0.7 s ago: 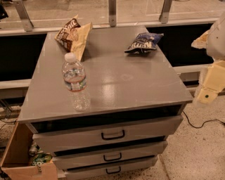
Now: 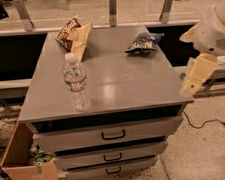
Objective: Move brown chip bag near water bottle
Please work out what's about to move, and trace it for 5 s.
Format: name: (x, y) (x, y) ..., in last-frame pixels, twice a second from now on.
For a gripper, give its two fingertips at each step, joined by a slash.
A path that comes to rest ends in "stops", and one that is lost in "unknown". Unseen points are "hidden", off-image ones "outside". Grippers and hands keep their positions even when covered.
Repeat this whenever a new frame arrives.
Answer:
robot gripper: (185, 96)/(183, 88) (154, 68)/(153, 62) (131, 52)/(131, 46) (127, 51)/(127, 45) (114, 47)/(113, 41) (96, 42)/(96, 36) (83, 41)/(84, 34) (72, 42)/(74, 33) (69, 43)/(70, 34) (70, 42)/(71, 35) (74, 34)/(75, 31)

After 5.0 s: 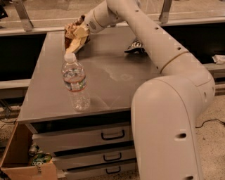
brown chip bag: (76, 36) (79, 33) (85, 37) (92, 43) (100, 49) (104, 54) (102, 58) (100, 62) (99, 65) (99, 69) (101, 71)
robot gripper: (74, 34)/(75, 31) (77, 29)/(78, 24) (86, 31)/(87, 26) (97, 38)/(97, 33) (107, 46)/(107, 40) (113, 51)/(113, 45) (111, 54)/(111, 49) (109, 58)/(109, 51) (108, 62)/(108, 55) (108, 67)/(107, 58) (111, 73)/(107, 56)

